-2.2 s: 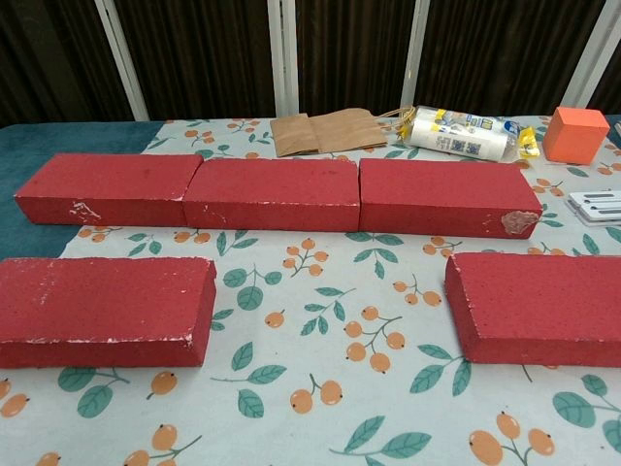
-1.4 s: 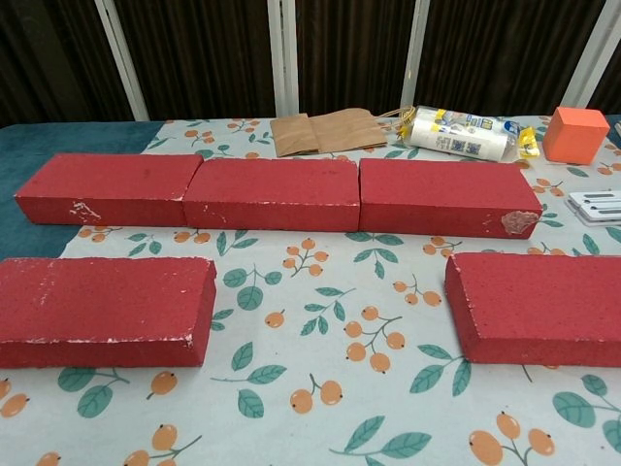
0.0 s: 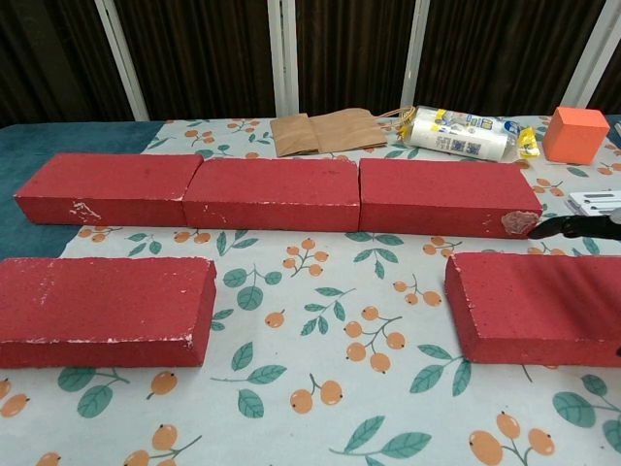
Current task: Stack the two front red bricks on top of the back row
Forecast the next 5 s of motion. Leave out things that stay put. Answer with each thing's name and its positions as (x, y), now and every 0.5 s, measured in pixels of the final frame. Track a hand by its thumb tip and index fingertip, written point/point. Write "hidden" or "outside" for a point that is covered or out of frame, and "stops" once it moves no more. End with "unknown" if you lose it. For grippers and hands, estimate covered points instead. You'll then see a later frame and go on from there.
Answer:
red foam brick: (571, 307) (571, 307) (571, 307) (570, 306) (570, 304) (571, 298) (568, 269) (538, 196) (442, 147) (389, 145) (380, 159)
right robot hand: (618, 352)/(529, 235) (588, 341)/(510, 231) (587, 342)/(511, 236) (583, 344)/(509, 243) (585, 343)/(514, 242) (589, 338)/(520, 238) (584, 307)/(519, 219) (552, 226)/(494, 151) (439, 168)/(399, 109) (385, 162)/(359, 106) (377, 176)/(350, 124)

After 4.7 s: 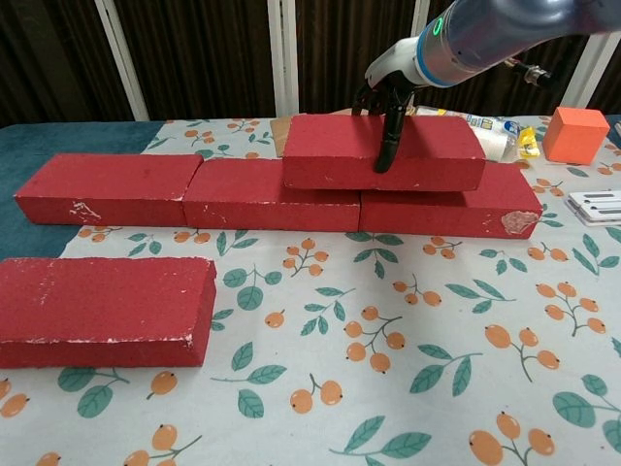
red foam brick: (383, 152) (376, 165) stops
right robot hand: (380, 169)/(353, 116) (375, 183)/(347, 131) (370, 182)/(343, 130) (369, 184)/(343, 133) (369, 181)/(343, 129) (369, 181)/(343, 128) (370, 179)/(344, 125) (370, 182)/(344, 126) (374, 184)/(346, 128) (378, 175)/(351, 118) (400, 159)/(369, 99)

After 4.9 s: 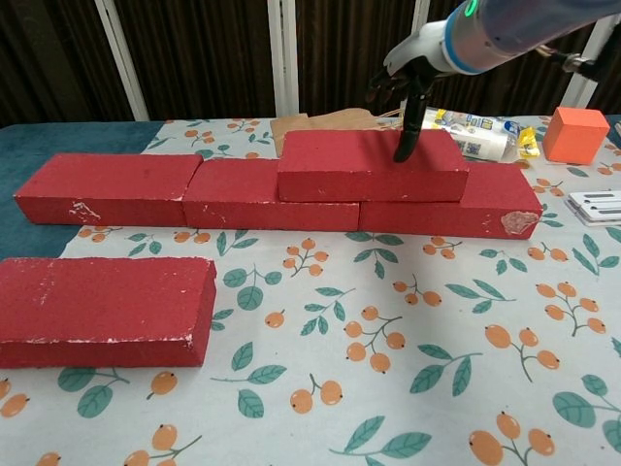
left robot hand: outside outside outside outside (0, 277)/(25, 183) (47, 327)/(122, 225) (66, 347)/(149, 243) (69, 348)/(145, 243) (64, 349)/(138, 247) (67, 347)/(136, 247) (68, 348)/(137, 252)

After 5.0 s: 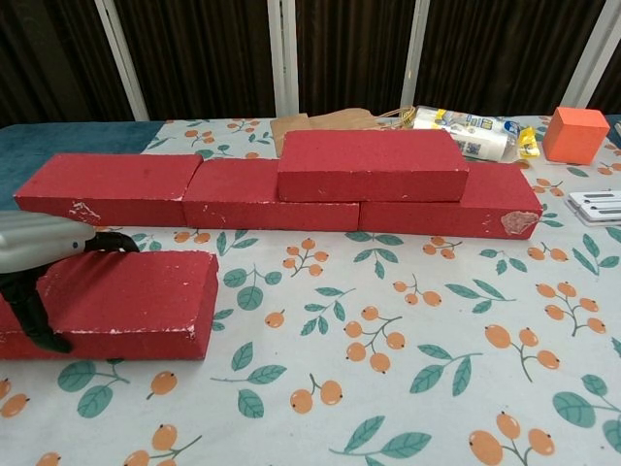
red foam brick: (87, 304) (108, 223) (125, 149) (143, 130) (161, 141) (171, 148) (178, 156) (189, 161) (193, 163) stops
left robot hand: (68, 348)/(137, 252) (87, 262)/(150, 174) (104, 180)/(160, 105) (124, 154)/(176, 91) (143, 163)/(192, 104) (154, 171)/(200, 113) (163, 178)/(207, 120) (175, 183)/(218, 126) (181, 186)/(223, 128) stops

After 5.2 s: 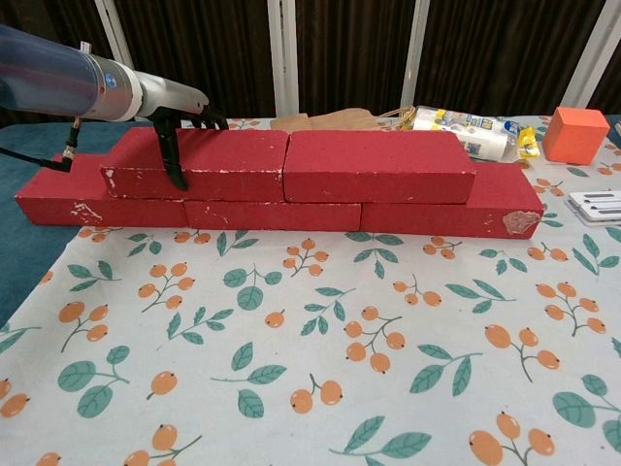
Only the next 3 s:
left robot hand: (184, 188)/(226, 130) (184, 188)/(226, 129) (183, 181)/(227, 122) (180, 165)/(222, 101) (171, 134)/(215, 68) outside outside

